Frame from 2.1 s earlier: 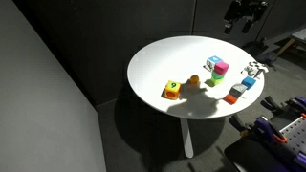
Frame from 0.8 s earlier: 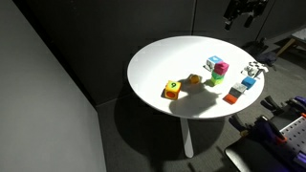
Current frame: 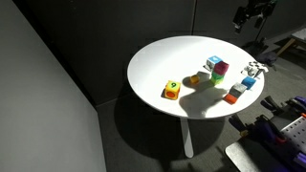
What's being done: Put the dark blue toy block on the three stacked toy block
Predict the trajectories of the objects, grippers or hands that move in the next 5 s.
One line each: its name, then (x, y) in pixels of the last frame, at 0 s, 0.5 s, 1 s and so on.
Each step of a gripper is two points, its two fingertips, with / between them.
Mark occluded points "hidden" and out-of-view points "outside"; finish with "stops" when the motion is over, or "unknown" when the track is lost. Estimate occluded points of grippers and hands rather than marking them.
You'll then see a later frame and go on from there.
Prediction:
gripper: (256, 28)/(238, 33) (256, 35)/(241, 40) (253, 47)/(240, 52) (251, 54)/(240, 59) (250, 54)/(239, 59) (250, 54)/(239, 59) (250, 54)/(239, 59) (251, 56)/(240, 62) (253, 63)/(242, 68) (253, 67)/(242, 72) (252, 70)/(241, 75)

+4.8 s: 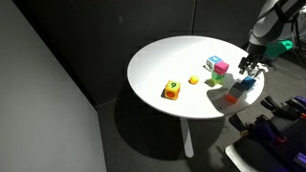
dark blue toy block: (248, 83) (248, 83) (248, 83) (248, 83) (248, 83) (248, 83) (248, 81) (248, 74) (248, 67) (247, 63) (243, 58)
gripper: (252, 69)/(241, 74) (254, 71)/(243, 76) (257, 74)/(246, 79) (255, 74)/(245, 79) (251, 76)/(242, 82) (249, 78)/(242, 83) (249, 77)/(243, 80) (249, 69)/(244, 73) (249, 62)/(243, 66) (248, 58)/(243, 62) (244, 54)/(239, 58)

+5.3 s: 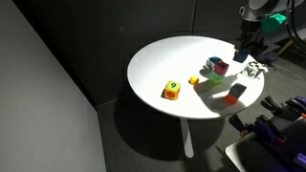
dark blue toy block: (241, 55) (234, 53) (228, 54) (223, 57) (223, 58) stops
gripper: (242, 51)/(237, 55) (235, 47)/(230, 51) (227, 49)/(222, 53) (224, 52)/(218, 56) (223, 53)/(217, 56) (225, 53)/(218, 56) (226, 53)/(219, 57) (226, 54)/(219, 58) (229, 52)/(218, 57) (229, 50)/(219, 55) (230, 45)/(219, 50)

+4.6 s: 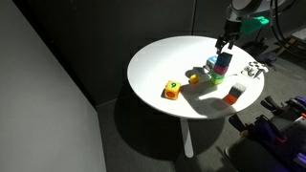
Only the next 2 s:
gripper: (229, 49)/(219, 54) (230, 44)/(219, 49) (233, 39)/(222, 44) (241, 36)/(228, 41) (252, 34)/(238, 39)

